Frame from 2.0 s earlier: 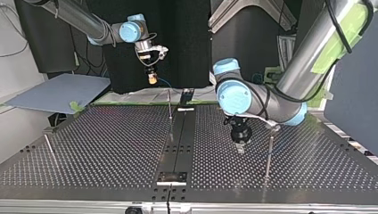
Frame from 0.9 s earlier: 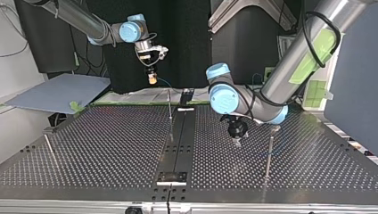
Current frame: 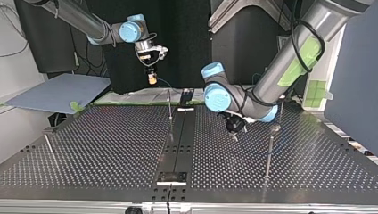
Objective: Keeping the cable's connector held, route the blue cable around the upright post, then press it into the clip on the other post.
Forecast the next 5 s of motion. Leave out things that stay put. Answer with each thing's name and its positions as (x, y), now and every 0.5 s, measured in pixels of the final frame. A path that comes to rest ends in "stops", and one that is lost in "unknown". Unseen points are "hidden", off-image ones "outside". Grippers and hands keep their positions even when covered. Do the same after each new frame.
robot's left gripper: (238, 134) (238, 126) (240, 120) (239, 115) (239, 110) (234, 99) (228, 92) (223, 89) (217, 82) (210, 83) (203, 83)

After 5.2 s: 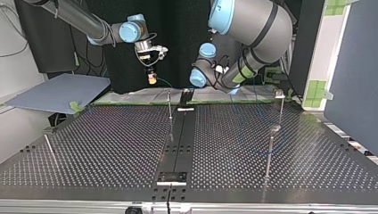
robot's left gripper: (201, 83) (196, 83) (192, 85) (190, 87) (186, 87) (184, 92) (186, 86) (192, 82) (191, 88) (189, 93) (182, 93)

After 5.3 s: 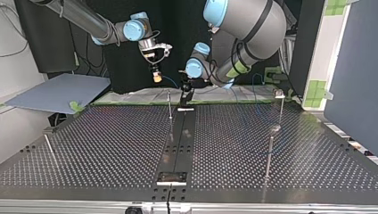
robot's right gripper: (158, 77) (158, 77) (158, 77) (158, 77) (154, 75) (152, 77) (148, 82) (143, 84) (140, 90) (137, 91) (136, 93)

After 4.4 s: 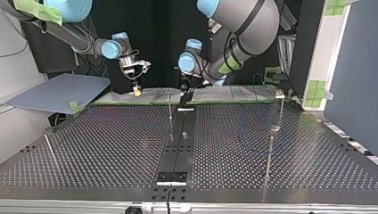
blue cable with connector: (234, 111) (232, 112) (231, 114) (230, 115) (230, 116) (229, 118) (229, 119) (229, 119) (228, 118) stops
robot's left gripper: (181, 93) (181, 99) (182, 103) (183, 105) (185, 108) (185, 109) (185, 114) (184, 113) (184, 108) (175, 104) (177, 97)
robot's right gripper: (138, 91) (136, 92) (133, 97) (131, 100) (127, 103) (126, 105) (126, 109) stops

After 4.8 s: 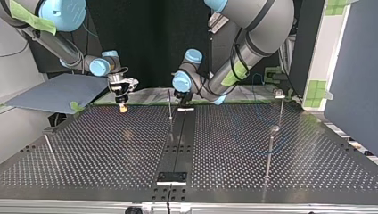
robot's left gripper: (177, 98) (174, 95) (177, 92) (176, 94) (174, 91) (172, 89) (170, 86) (170, 85) (174, 85) stops

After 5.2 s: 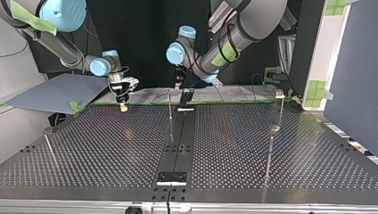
robot's left gripper: (177, 84) (178, 84) (181, 81) (187, 73) (194, 65) (202, 55) (202, 57) stops

